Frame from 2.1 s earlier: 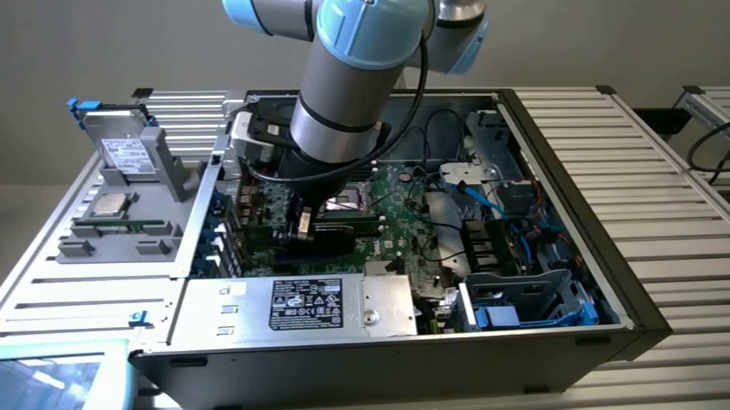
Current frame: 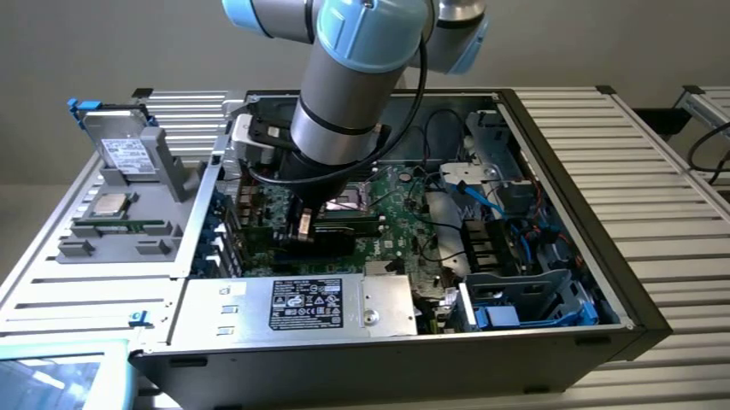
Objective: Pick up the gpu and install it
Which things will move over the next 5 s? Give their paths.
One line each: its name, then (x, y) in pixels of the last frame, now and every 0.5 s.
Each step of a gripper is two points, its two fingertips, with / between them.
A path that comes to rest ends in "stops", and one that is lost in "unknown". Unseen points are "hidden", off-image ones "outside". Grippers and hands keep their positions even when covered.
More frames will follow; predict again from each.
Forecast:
gripper: (291, 233)/(290, 244) (292, 232)/(290, 246) (293, 224)/(289, 252) (293, 217)/(289, 251) (291, 208)/(287, 243) (290, 202)/(286, 237) (289, 204)/(285, 232) (288, 211)/(286, 226) (292, 217)/(291, 220) (298, 220)/(298, 222) (309, 223)/(309, 225)

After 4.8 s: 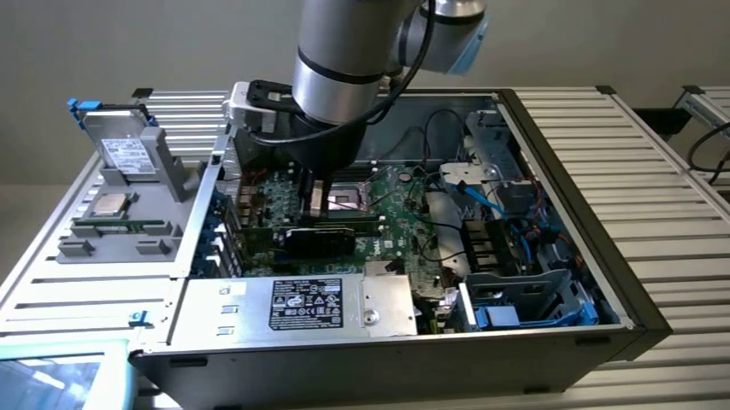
gripper: (304, 222)/(304, 224) (315, 225)/(315, 226) (326, 224)/(326, 225) (330, 219)/(330, 221) (330, 219)/(330, 221) (330, 219)/(330, 221) (328, 219)/(328, 221) (313, 218)/(313, 219) (296, 216)/(296, 217) (281, 218)/(281, 219) (278, 219)/(278, 221)

